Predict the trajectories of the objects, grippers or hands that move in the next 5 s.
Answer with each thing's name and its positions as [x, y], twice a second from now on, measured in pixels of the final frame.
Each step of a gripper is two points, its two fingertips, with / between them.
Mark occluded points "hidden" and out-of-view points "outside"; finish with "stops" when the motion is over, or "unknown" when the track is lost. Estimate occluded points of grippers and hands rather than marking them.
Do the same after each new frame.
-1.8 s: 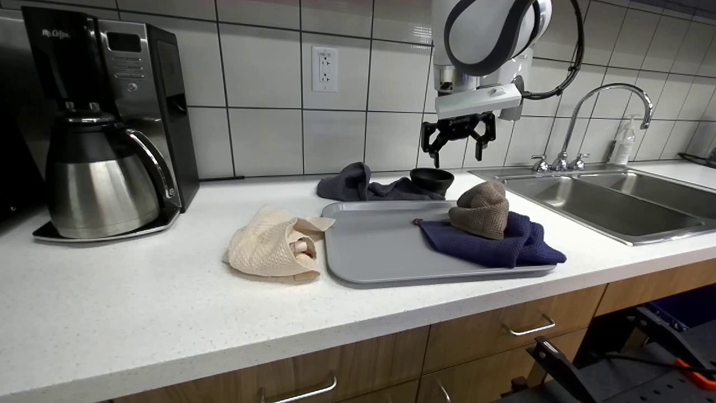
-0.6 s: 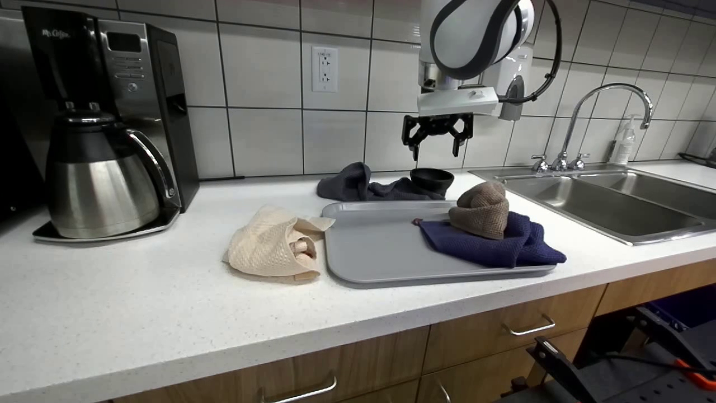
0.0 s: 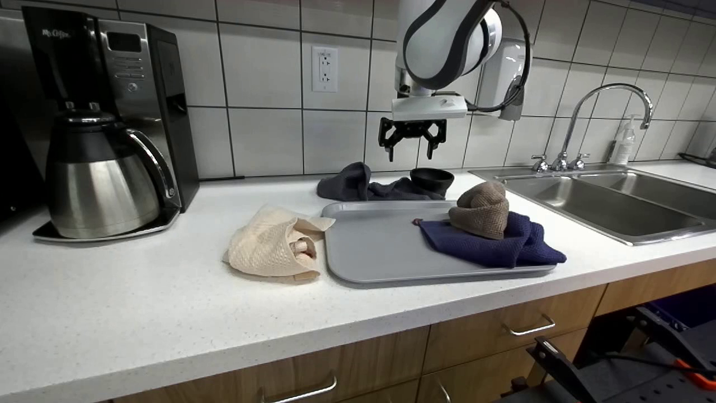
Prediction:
gripper: [427, 157]/[392, 160] [405, 159]/[372, 160] [391, 164]/[359, 165] [383, 171]/[351, 172] [383, 180]/[352, 182] [386, 186]/[355, 190] [390, 189]/[360, 193] [381, 191]/[366, 193] [375, 191]/[372, 192] [375, 188]/[372, 188] [373, 167]/[370, 167]

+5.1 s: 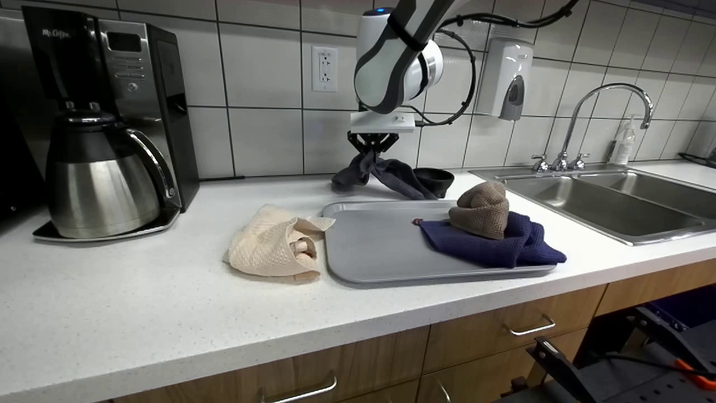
dark gray cloth: [383, 177] [382, 166] [382, 157] [382, 147] [382, 135] [378, 130] [377, 135] [379, 147] [388, 167] [394, 185] [390, 202]
gripper: [372, 162]/[370, 162] [373, 150]/[371, 150] [376, 138]/[374, 138] [381, 129]/[379, 129] [382, 116]/[379, 116] [380, 110]/[377, 110] [377, 113]/[375, 113] [379, 127]/[376, 127] [389, 143]/[387, 143] [394, 166]/[392, 166] [390, 184]/[387, 184]

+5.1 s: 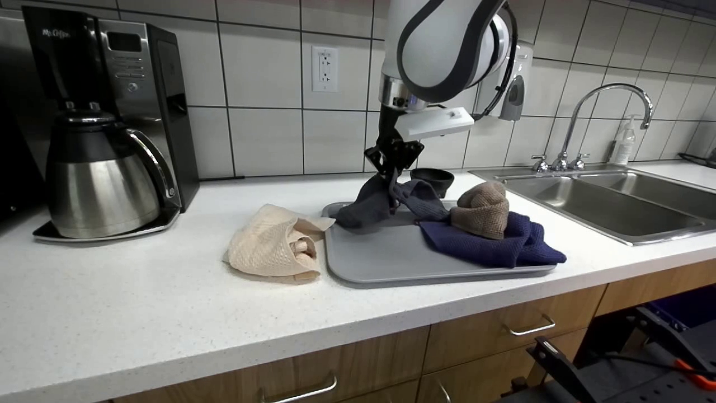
gripper: [390, 186]/[387, 187] [391, 200]/[389, 201] [398, 196]/[384, 202] [404, 171]/[373, 182] [404, 167]/[373, 179] [404, 167]/[373, 179] [404, 167]/[373, 179] [401, 169]/[370, 181] [374, 163]/[339, 175] [352, 166]/[315, 180] [327, 187]/[289, 204]

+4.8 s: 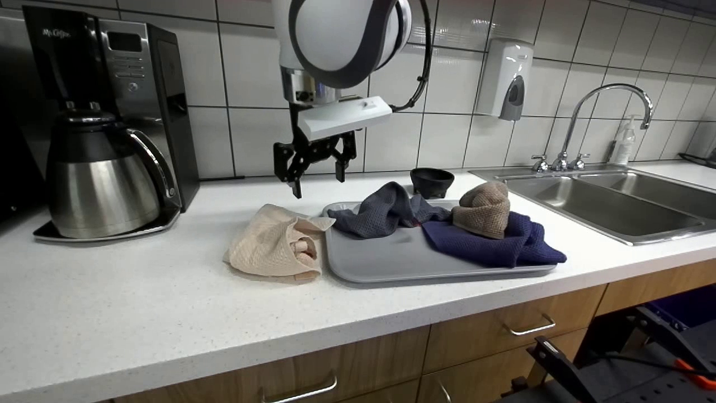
cream waffle-weave cloth: [276, 244] [276, 244] [276, 244] [276, 244] [276, 245] [276, 247] [279, 250] [283, 251] [284, 247] [271, 231] [258, 213]
gripper: [338, 179]/[300, 195] [311, 192]/[272, 210] [291, 194]/[249, 212] [290, 205]/[250, 227] [292, 217]/[255, 243] [295, 225]/[259, 252] [301, 232]/[267, 261] [301, 239]/[276, 261] [291, 246]/[285, 251] [287, 227]/[282, 230] [262, 207]/[256, 210]

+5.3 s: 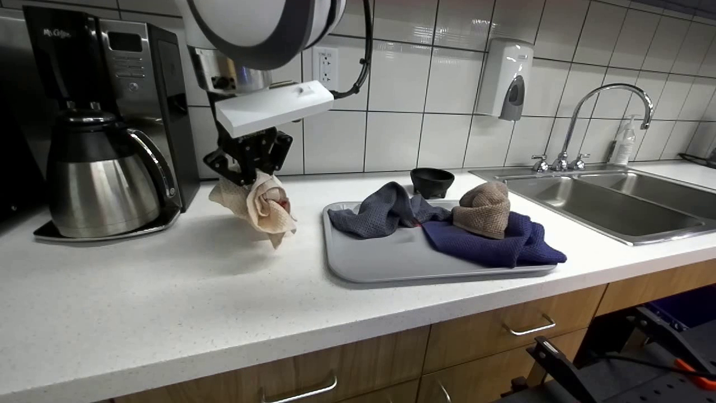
cream waffle-weave cloth: [255, 203] [290, 195] [324, 204] [358, 213] [392, 223] [393, 240] [393, 238] [393, 235] stops
gripper: [264, 195]/[258, 197] [297, 186]/[292, 189] [347, 192]/[341, 195] [382, 203]/[377, 205] [399, 213]/[394, 216] [400, 231]/[394, 233] [407, 230]/[395, 235] [409, 213]/[372, 229] [417, 191]/[372, 210] [438, 179]/[389, 195] [450, 176]/[402, 187]

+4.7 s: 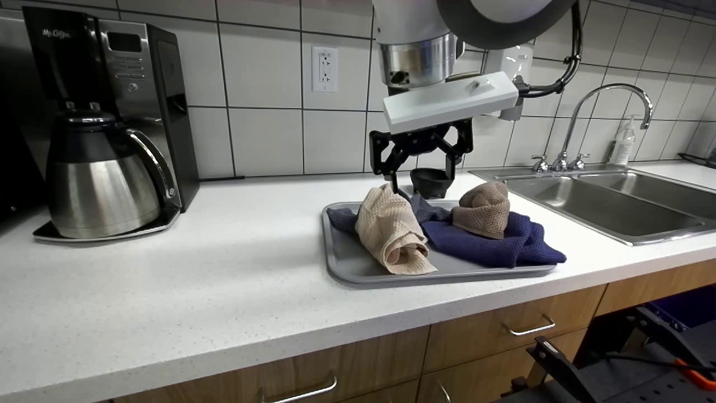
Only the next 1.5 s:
gripper: [445, 176]/[396, 190] [451, 178]/[404, 188] [455, 183]/[414, 194] [475, 179]/[435, 192]

